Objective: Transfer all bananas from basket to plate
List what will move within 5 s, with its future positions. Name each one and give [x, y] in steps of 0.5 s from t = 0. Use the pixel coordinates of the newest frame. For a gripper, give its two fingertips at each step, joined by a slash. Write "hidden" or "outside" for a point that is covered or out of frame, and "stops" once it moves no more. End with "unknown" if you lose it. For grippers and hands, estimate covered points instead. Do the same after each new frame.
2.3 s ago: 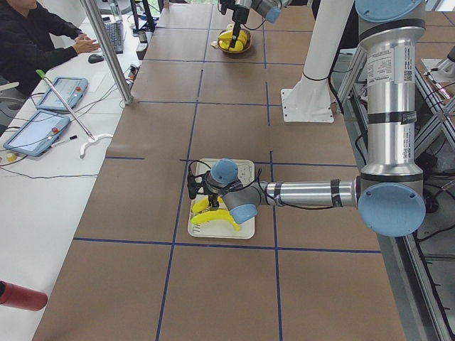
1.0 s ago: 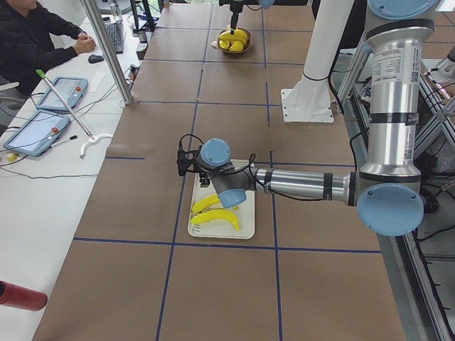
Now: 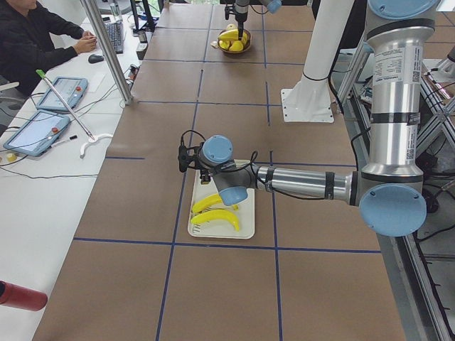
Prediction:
yellow banana: [232, 33] [232, 33] [232, 33] [232, 33] [232, 33] [232, 30] [231, 26] [228, 27] [224, 30] [220, 32] [226, 41]
robot's left gripper: [202, 177]/[201, 155] [202, 177]/[202, 155] [202, 177]/[202, 155] [202, 177]/[202, 155] [202, 177]/[202, 155] [202, 178]/[202, 156] [202, 179]/[202, 157] [202, 179]/[202, 157] [201, 177]/[200, 156] [194, 158]/[194, 137] [200, 114]/[196, 94]
robot's right gripper: [240, 40]/[240, 31] [242, 41]/[240, 33] [242, 40]/[240, 32] [242, 41]/[240, 34] [242, 41]/[240, 34] [241, 40]/[240, 35] [239, 33]/[239, 29] [238, 14]/[237, 10] [232, 16]/[231, 13] [229, 33]/[229, 32] [237, 48]/[237, 48]

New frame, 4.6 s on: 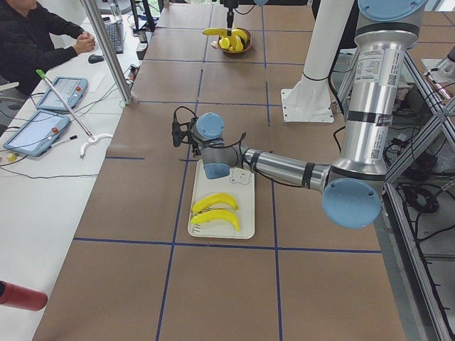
yellow banana: [219, 33] [227, 42] [235, 51] [242, 59] [243, 60] [243, 61] [244, 62] [245, 62] [237, 80] [221, 109] [219, 135]
robot's left gripper: [194, 152]/[193, 131] [202, 109]/[198, 89] [215, 78]/[210, 59] [226, 70]/[221, 51] [232, 66]/[227, 48] [234, 65]/[230, 48] [233, 61]/[232, 54] [236, 62]/[234, 56] [227, 71]/[226, 64] [214, 109]/[213, 103] [215, 156]/[213, 150]
robot's right gripper: [229, 36]/[229, 35] [238, 49]/[238, 49] [246, 55]/[245, 55] [247, 58]/[247, 58] [248, 59]/[247, 59] [249, 60]/[248, 60] [249, 60]/[248, 60] [250, 57]/[248, 58] [249, 54]/[247, 54] [244, 50]/[242, 51] [239, 48]/[238, 48]

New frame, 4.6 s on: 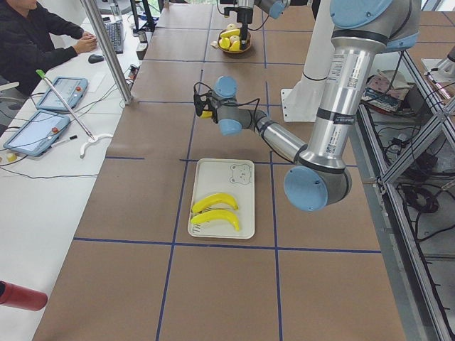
yellow banana: [219, 114] [219, 138] [220, 163] [220, 184] stops
robot's left gripper: [214, 117]/[212, 111] [215, 160]/[214, 154] [215, 177]/[213, 171] [211, 187]/[210, 180] [214, 185]/[211, 168] [214, 162]/[211, 143] [212, 148]/[209, 129] [211, 143]/[208, 124] [210, 138]/[207, 119] stops
robot's right gripper: [243, 50]/[242, 50] [238, 48]/[238, 48] [238, 48]/[238, 48] [238, 48]/[238, 48] [236, 46]/[236, 45] [235, 38]/[237, 34] [239, 26]/[239, 20] [237, 20]/[237, 15] [239, 25]/[239, 20] [240, 27]/[241, 22] [242, 32]/[242, 26]

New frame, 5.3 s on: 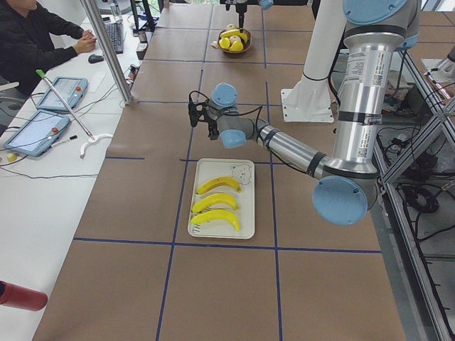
yellow banana: [235, 34] [234, 32] [234, 30] [232, 28] [224, 26] [217, 24] [222, 37] [229, 53] [234, 64] stops
robot's left gripper: [210, 136]/[207, 117] [210, 136]/[207, 117] [210, 136]/[207, 117] [210, 137]/[207, 118] [210, 136]/[207, 117] [211, 129]/[208, 110] [213, 103]/[209, 84] [217, 84]/[213, 66] [220, 78]/[216, 59] [224, 73]/[220, 55] [228, 74]/[224, 56]
robot's right gripper: [242, 33]/[242, 27] [240, 35]/[241, 30] [240, 35]/[240, 33] [238, 27]/[238, 26] [232, 15]/[232, 14] [222, 21]/[222, 21] [221, 39]/[222, 39] [233, 59]/[233, 59] [238, 64]/[238, 64] stops

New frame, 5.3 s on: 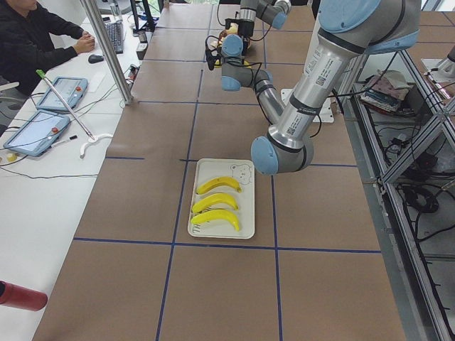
yellow banana: [235, 64] [232, 66] [230, 69] [228, 83] [224, 114] [221, 145] [219, 163] [219, 170] stops
robot's left gripper: [228, 72]/[225, 57] [227, 68]/[225, 62] [226, 69]/[225, 62] [218, 84]/[216, 78] [207, 123]/[205, 117] [211, 157]/[208, 151] [211, 168]/[209, 163] [210, 173]/[204, 158] [205, 163]/[201, 146] [185, 183]/[188, 164] [181, 210]/[188, 188]
robot's right gripper: [241, 65]/[241, 65] [242, 63]/[241, 64] [242, 60]/[240, 60] [239, 53]/[237, 54] [233, 49]/[232, 49] [232, 49]/[232, 49] [232, 49]/[232, 49] [231, 49]/[231, 49] [224, 41]/[224, 39] [215, 31]/[214, 23] [209, 10]/[206, 5]

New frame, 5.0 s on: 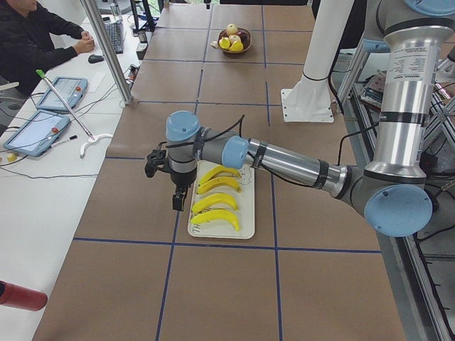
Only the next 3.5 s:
robot's left gripper: [181, 210]/[188, 188] [200, 232]/[204, 207] [208, 244]/[209, 218] stops
robot's right gripper: [209, 10]/[206, 5] outside outside outside outside outside stops

